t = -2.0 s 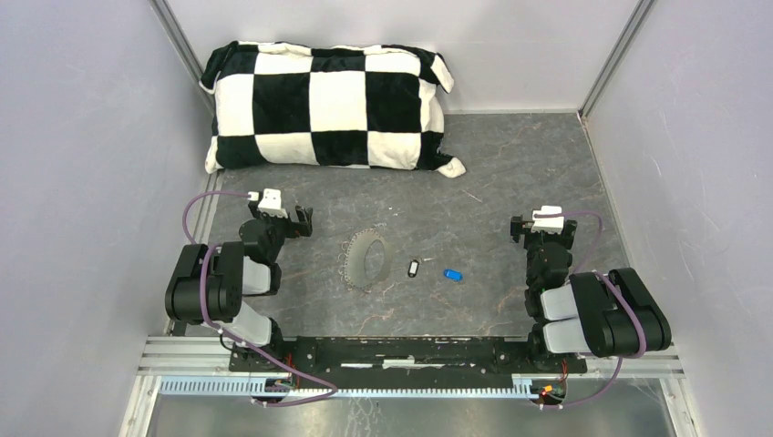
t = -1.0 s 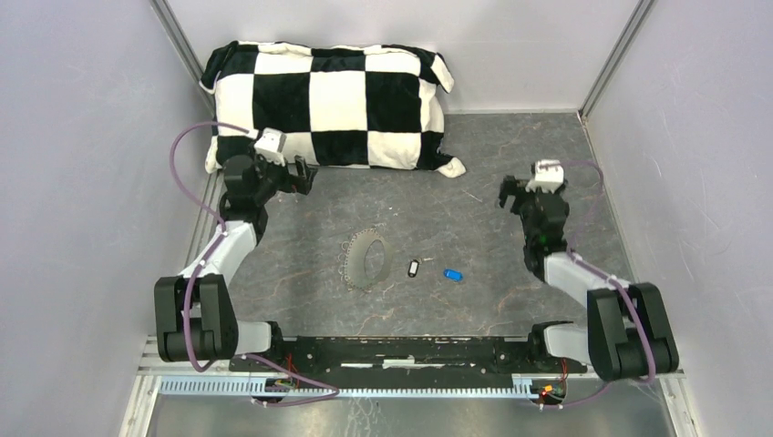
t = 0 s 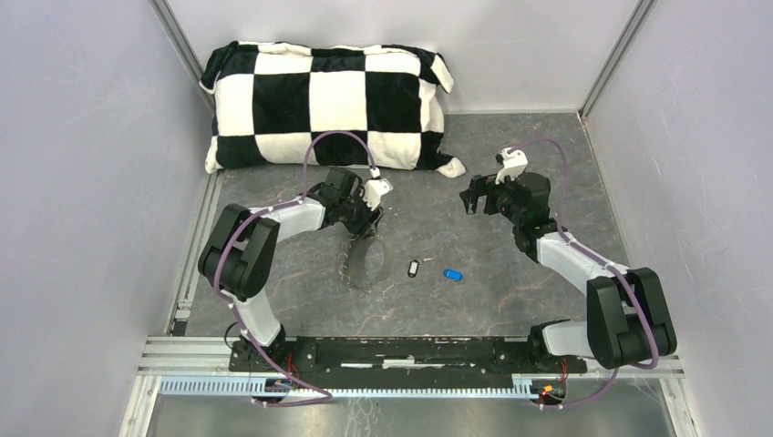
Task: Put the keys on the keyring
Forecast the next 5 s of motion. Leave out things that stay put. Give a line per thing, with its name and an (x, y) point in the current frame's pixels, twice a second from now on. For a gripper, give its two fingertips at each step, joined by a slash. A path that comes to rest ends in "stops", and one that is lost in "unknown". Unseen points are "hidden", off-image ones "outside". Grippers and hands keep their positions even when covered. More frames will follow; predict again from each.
robot's left gripper: (367, 222)/(376, 233) (372, 225)/(373, 225) (374, 220)/(374, 220) (386, 221)/(386, 221) (390, 225)/(390, 225) (388, 223)/(391, 228) (380, 223)/(386, 234) (380, 224)/(383, 233) (382, 228)/(382, 228) (383, 224)/(383, 224) (377, 235)/(377, 235)
robot's right gripper: (463, 193)/(492, 186) (461, 196)/(486, 189) (449, 202)/(469, 193) (408, 233)/(426, 211) (392, 249)/(406, 233) (386, 239)/(386, 239) (383, 240)/(383, 240) (381, 241)/(381, 241) (381, 242)/(381, 242) (382, 242)/(383, 241) (382, 231)/(386, 224)

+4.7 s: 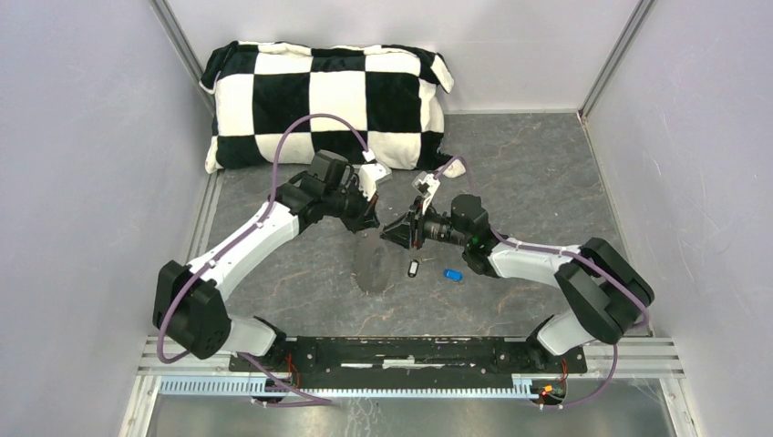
large oval metal keyring: (373, 262) (381, 256) (416, 261) (425, 263) (425, 263) (418, 265) (399, 270) (383, 277) (365, 284) (362, 287) (360, 290)
robot's left gripper: (379, 225)/(379, 225) (376, 240)/(376, 240) (369, 250)/(370, 255) (366, 249)/(368, 259) (366, 243)/(368, 261) (365, 239)/(368, 260) (362, 231)/(368, 256) (361, 226)/(365, 254) (354, 246)/(357, 267) (357, 257)/(358, 270) (361, 263)/(361, 268)
robot's right gripper: (380, 234)/(383, 230) (391, 229)/(394, 218) (406, 226)/(416, 216) (458, 245)/(472, 243) (454, 245)/(464, 245) (450, 243)/(450, 243) (400, 224)/(400, 224) (377, 243)/(377, 243) (365, 252)/(365, 252) (362, 258)/(362, 258) (360, 261)/(360, 261)

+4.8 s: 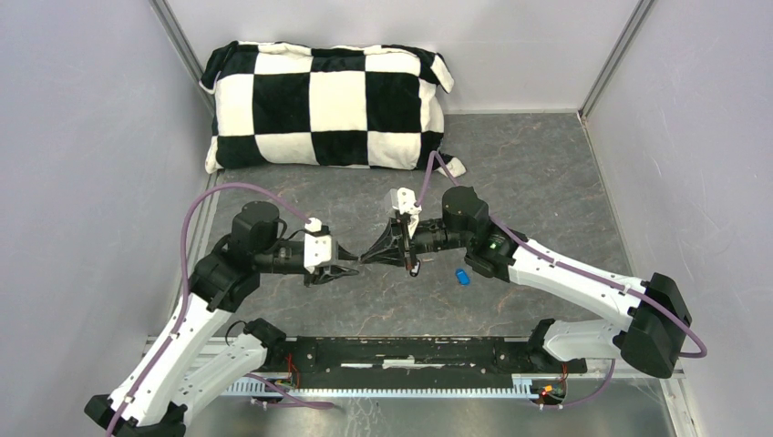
robot's left gripper: (359, 260)/(360, 271) (361, 265)/(362, 267) (362, 267)/(362, 267) (357, 271)/(357, 271) (362, 269)/(362, 269) (364, 269)/(364, 269) (367, 262)/(367, 262) (366, 266)/(366, 266) (369, 278)/(369, 278) stops
robot's right gripper: (361, 259)/(361, 259) (359, 260)/(359, 260) (357, 262)/(357, 262) (381, 265)/(380, 243) (383, 273)/(380, 250) (377, 283)/(373, 260) (366, 278)/(364, 258) (368, 268)/(369, 243) (406, 259)/(428, 228) (420, 269)/(442, 252) (413, 261)/(423, 253)

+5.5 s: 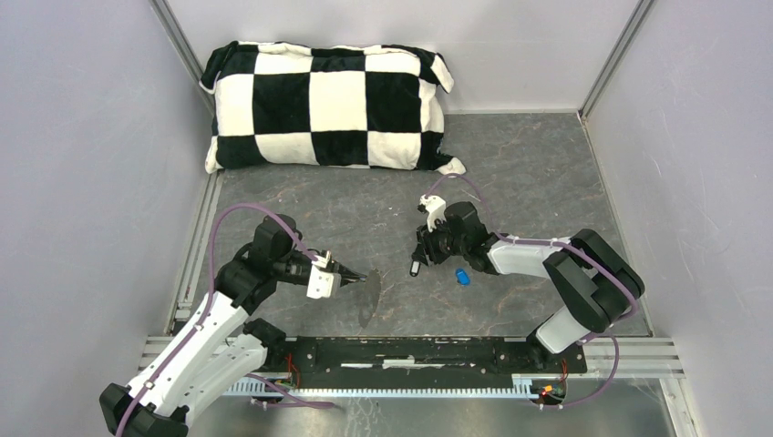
key with black tag: (415, 266) (415, 266) (413, 256) (403, 263) (394, 275) (385, 284) (379, 287) stops
robot's right gripper: (413, 255)/(420, 250) (415, 257)/(417, 256) (412, 256)/(412, 256) (403, 263)/(403, 263) (385, 273)/(385, 273) (384, 283)/(384, 283) (379, 287)/(379, 287) stops

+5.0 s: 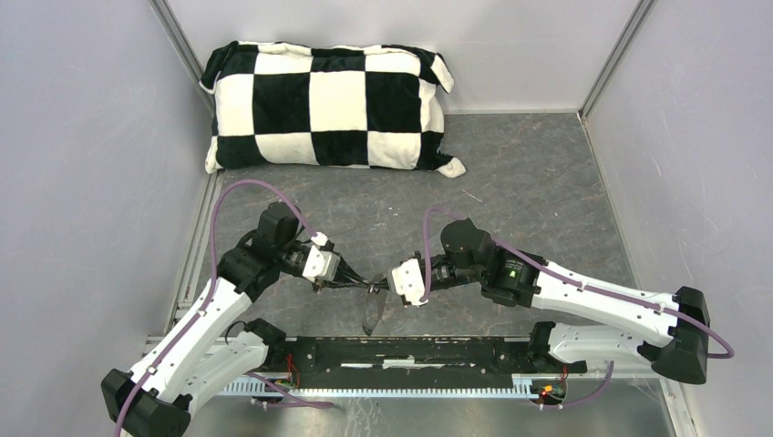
robot's left gripper: (370, 286)/(370, 286) (370, 284)/(370, 284) (370, 284)/(370, 284) (370, 284)/(370, 284) (370, 284)/(370, 284) (369, 284)/(369, 284) (368, 285)/(368, 285) (366, 285)/(366, 285) (365, 282)/(365, 282) (367, 278)/(367, 278) (368, 262)/(367, 270)
robot's right gripper: (373, 285)/(373, 285) (377, 280)/(377, 280) (375, 280)/(375, 280) (374, 281)/(374, 281) (370, 279)/(370, 279) (369, 280)/(369, 280) (366, 280)/(366, 280) stops

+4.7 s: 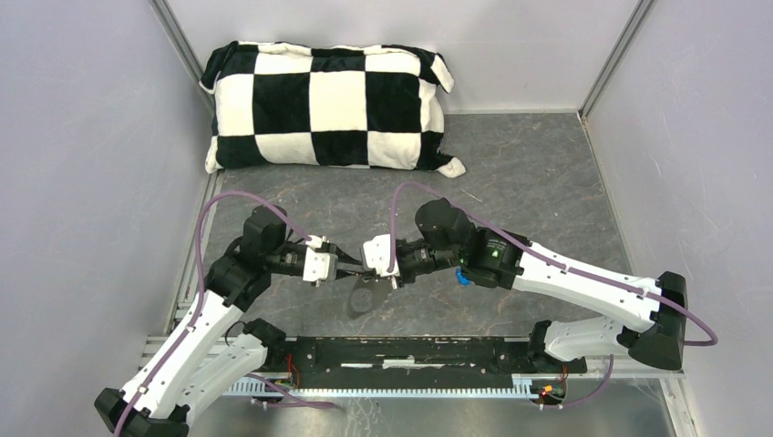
large oval metal keyring: (367, 295) (364, 298) (371, 277) (370, 275) (370, 273) (369, 272) (366, 276) (365, 283) (364, 290) stops
robot's left gripper: (367, 267)/(367, 272) (367, 263)/(366, 272) (357, 241)/(359, 263) (362, 257)/(363, 274) (364, 256)/(365, 269) (366, 260)/(366, 262) (364, 263)/(364, 263) (363, 274)/(363, 274) stops
robot's right gripper: (361, 275)/(361, 275) (365, 274)/(365, 274) (372, 266)/(372, 266) (370, 256)/(370, 256) (366, 254)/(366, 254) (365, 256)/(365, 256) (366, 255)/(366, 255) (369, 259)/(369, 259) (375, 262)/(375, 254) (376, 271)/(375, 255) (367, 281)/(362, 265)

